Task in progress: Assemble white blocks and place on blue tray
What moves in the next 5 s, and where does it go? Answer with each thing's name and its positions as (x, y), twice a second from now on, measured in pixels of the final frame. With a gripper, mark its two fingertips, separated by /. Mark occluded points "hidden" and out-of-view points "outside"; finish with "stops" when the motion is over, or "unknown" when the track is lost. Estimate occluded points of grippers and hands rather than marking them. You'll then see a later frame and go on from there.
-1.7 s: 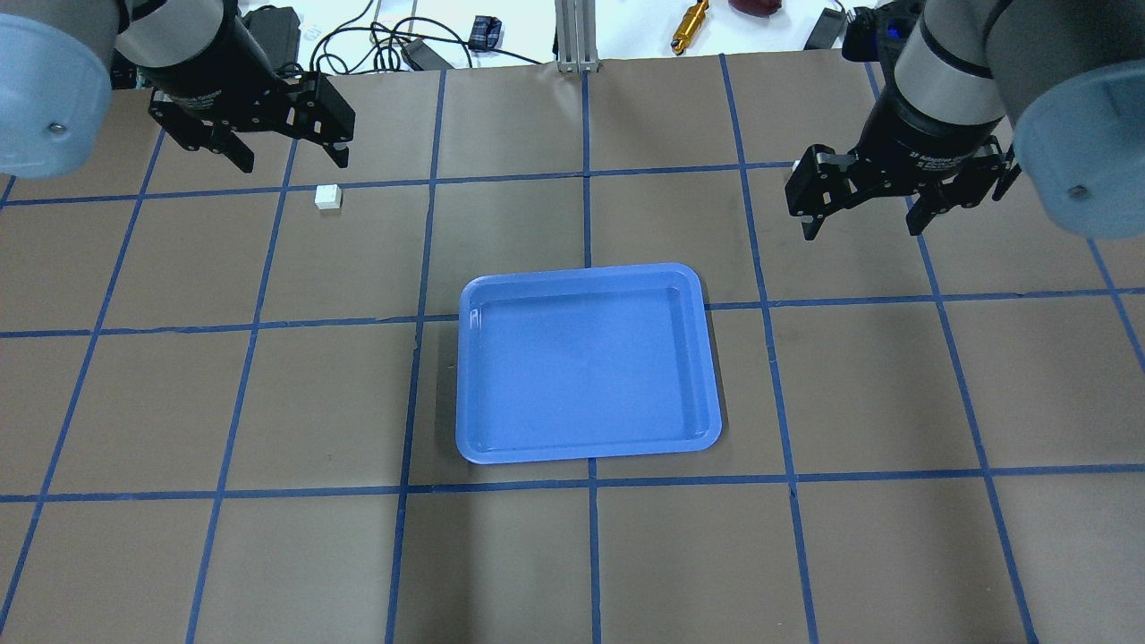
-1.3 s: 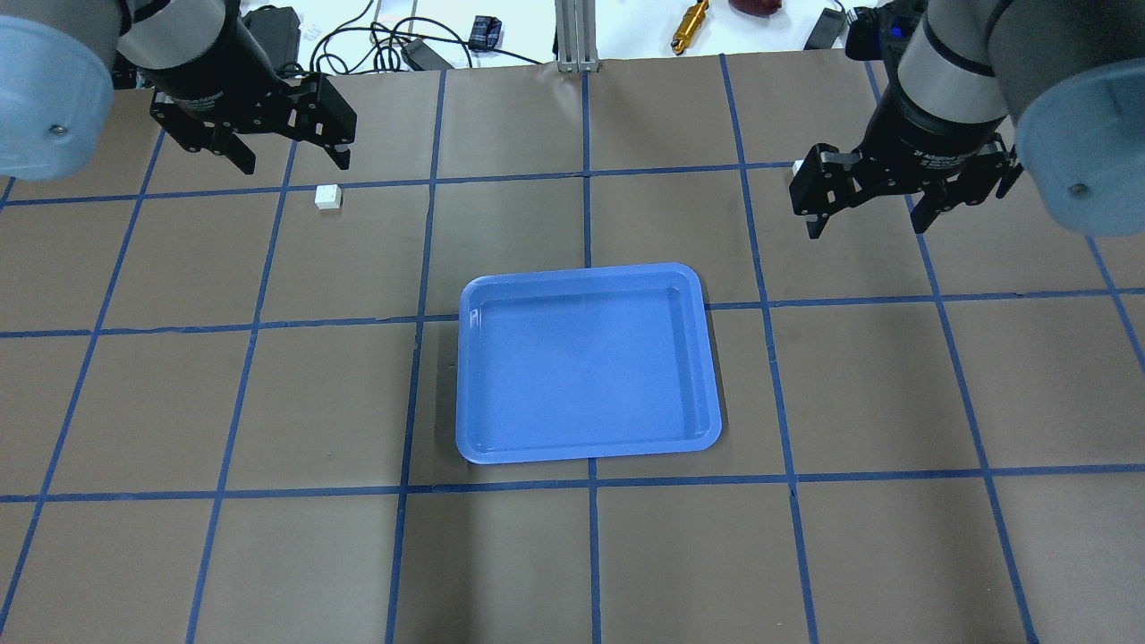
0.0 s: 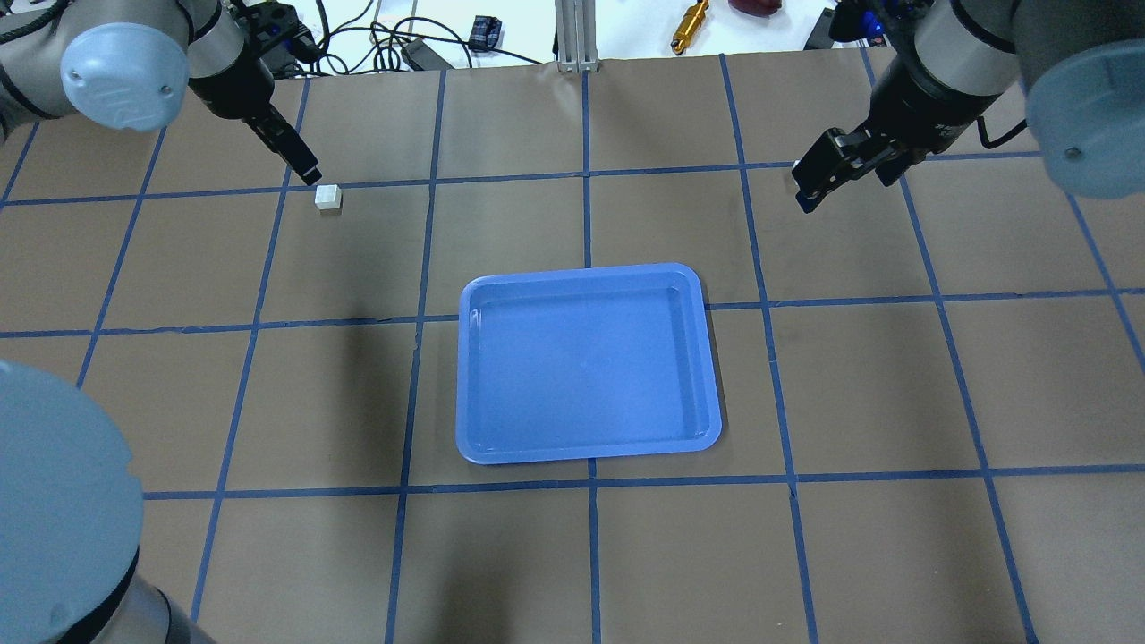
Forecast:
white block: (327, 197) (327, 197) (327, 197) (327, 197) (327, 197) (327, 197) (327, 197) (341, 177) (398, 203) (479, 255) (532, 303)
robot's left gripper: (277, 144)/(314, 181) (283, 146)/(293, 189) (307, 147)/(301, 192) (327, 168)/(320, 210) (321, 183)/(315, 223) (325, 186)/(321, 221) (326, 192)/(325, 208) (339, 172)/(337, 189) (389, 198)/(387, 217) (480, 246)/(478, 267) (541, 299)/(541, 321)
robot's right gripper: (804, 204)/(877, 180) (829, 188)/(875, 149) (820, 186)/(847, 143) (820, 173)/(838, 128) (819, 172)/(826, 130) (820, 170)/(819, 131) (825, 166)/(818, 125) (821, 174)/(811, 133) (818, 184)/(807, 144) (816, 189)/(806, 153) (811, 184)/(804, 161)

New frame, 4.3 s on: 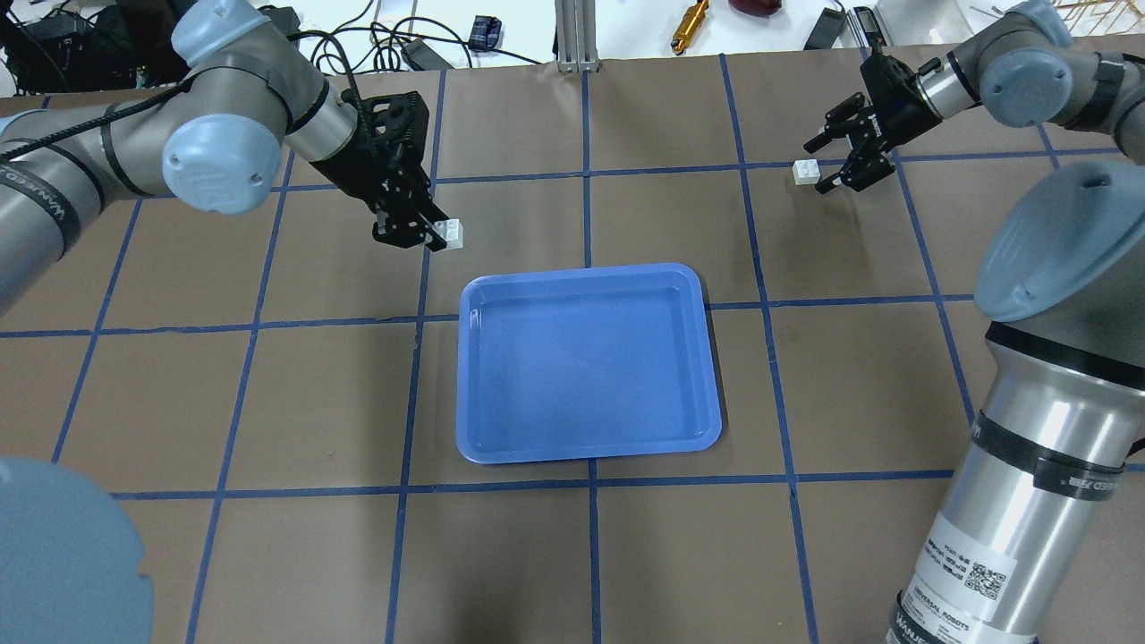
white block: (447, 234) (524, 288) (546, 328) (554, 349) (556, 361) stops
white block: (805, 172) (805, 171) (807, 169) (800, 157) (791, 142) (762, 192) (733, 243) (690, 290) (654, 328) (635, 345) (626, 344)
robot's left gripper: (444, 228)/(442, 248) (526, 282)/(525, 304) (549, 319)/(549, 341) (549, 343)/(548, 366) (551, 352)/(550, 374) (553, 355)/(551, 380) (549, 331)/(546, 388) (538, 327)/(533, 370) (532, 351)/(532, 351) (533, 362)/(533, 363) (539, 364)/(539, 364)
robot's right gripper: (816, 188)/(806, 150) (812, 186)/(805, 160) (810, 178)/(806, 162) (812, 161)/(808, 144) (793, 151)/(790, 134) (767, 186)/(763, 166) (736, 255)/(732, 232) (692, 303)/(688, 278) (654, 343)/(650, 318) (637, 359)/(633, 333) (629, 355)/(627, 330)

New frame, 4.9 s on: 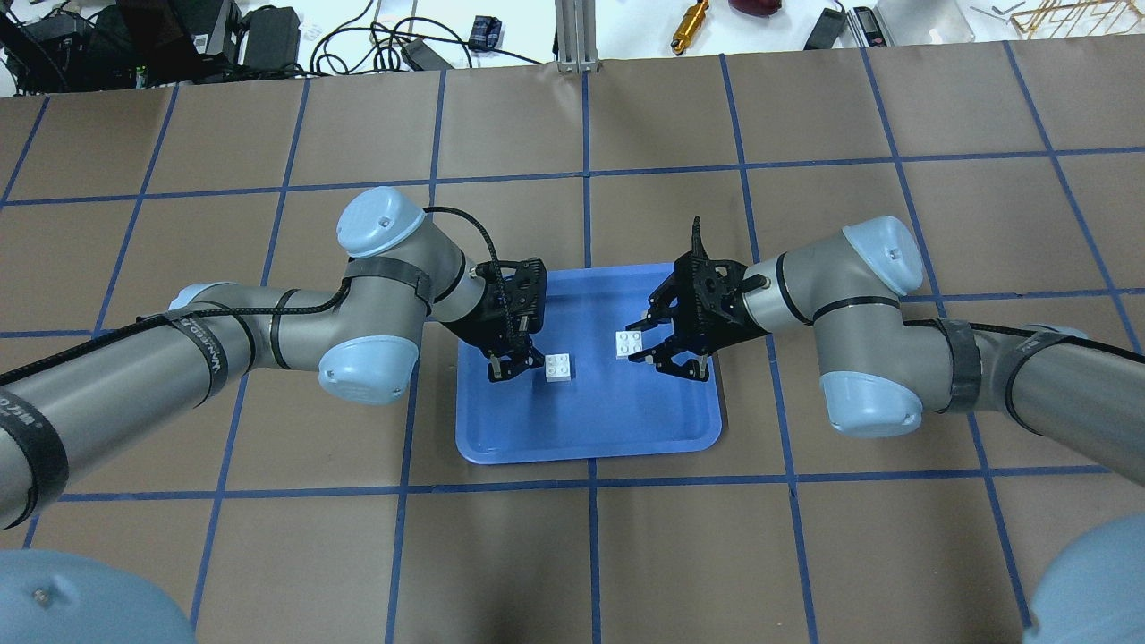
white block: (630, 343) (614, 346) (605, 351) (594, 355) (587, 360) (585, 363) stops
robot's right gripper: (630, 357)/(628, 332) (615, 358)/(614, 334) (606, 362)/(605, 338) (594, 368)/(594, 344) (587, 373)/(588, 349) (586, 374)/(587, 351) (587, 376)/(587, 353) (586, 378)/(587, 355) (586, 380)/(587, 358) stops

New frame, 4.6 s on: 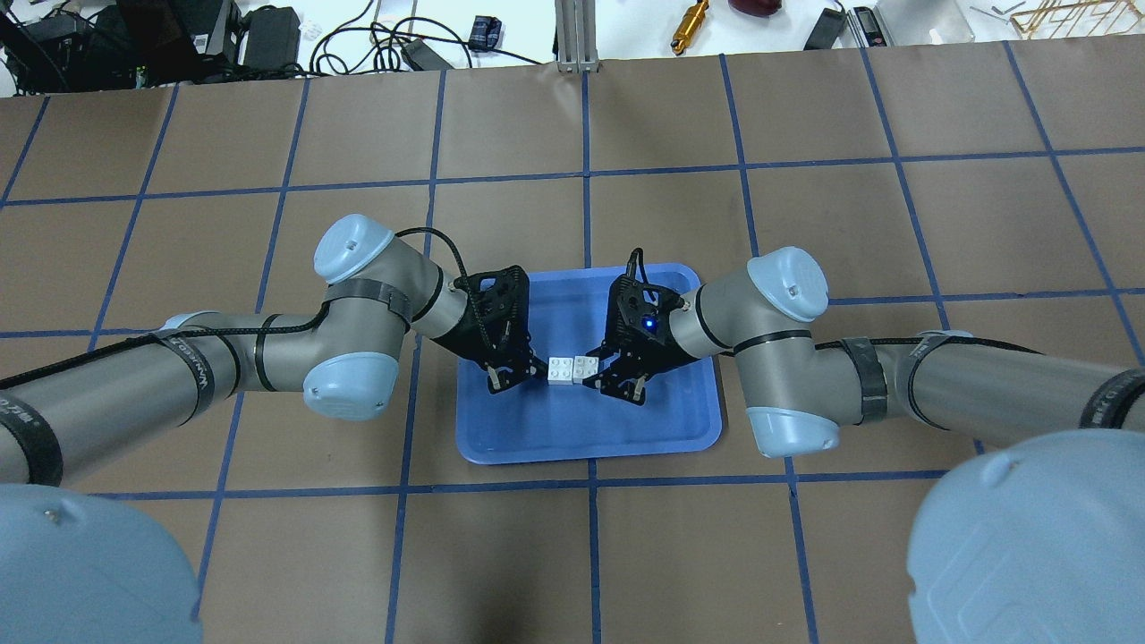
robot's left gripper: (545, 374)/(545, 374) (545, 373)/(545, 374) (547, 373)/(547, 373) (547, 372)/(547, 374) (547, 370)/(547, 371) (548, 369)/(548, 370) (548, 369)/(548, 370) (548, 367)/(548, 372) (554, 367)/(554, 372) (555, 367)/(556, 372) (552, 347)/(553, 368)
robot's right gripper: (586, 383)/(589, 359) (586, 389)/(590, 362) (589, 376)/(594, 346) (592, 358)/(600, 327) (605, 316)/(621, 289) (644, 261)/(673, 246) (697, 237)/(732, 230) (754, 231)/(796, 229) (801, 243)/(855, 246) (809, 236)/(897, 245) (825, 248)/(924, 260)

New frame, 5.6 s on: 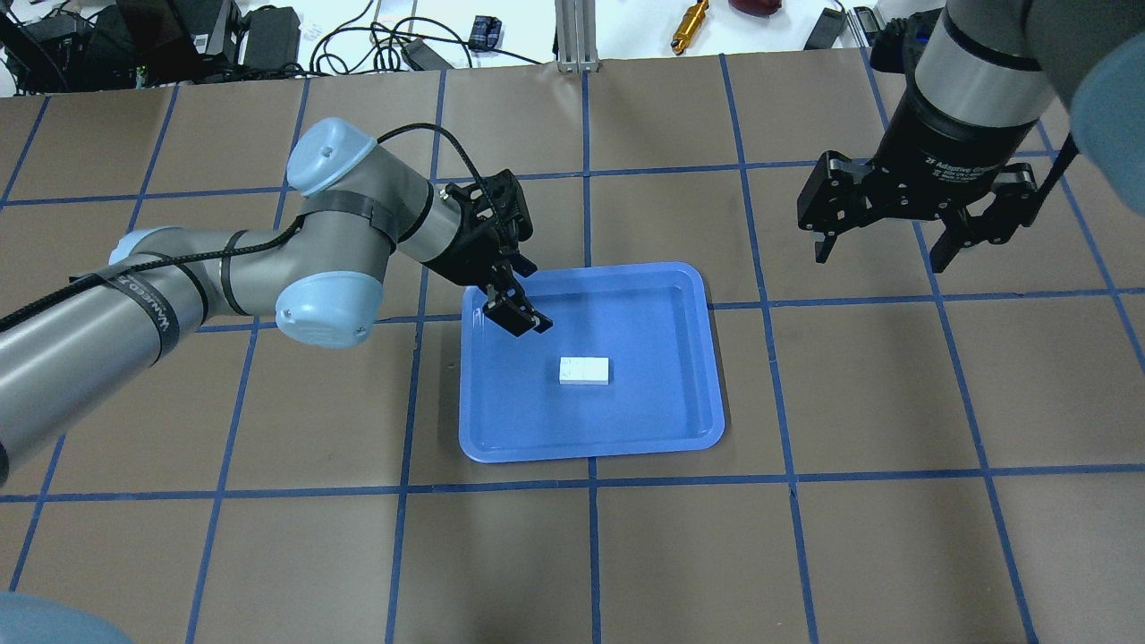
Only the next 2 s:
robot's left gripper: (533, 276)/(547, 327) (487, 188)/(518, 230) (410, 155)/(471, 175) (311, 206)/(394, 213) (253, 218)/(346, 219)

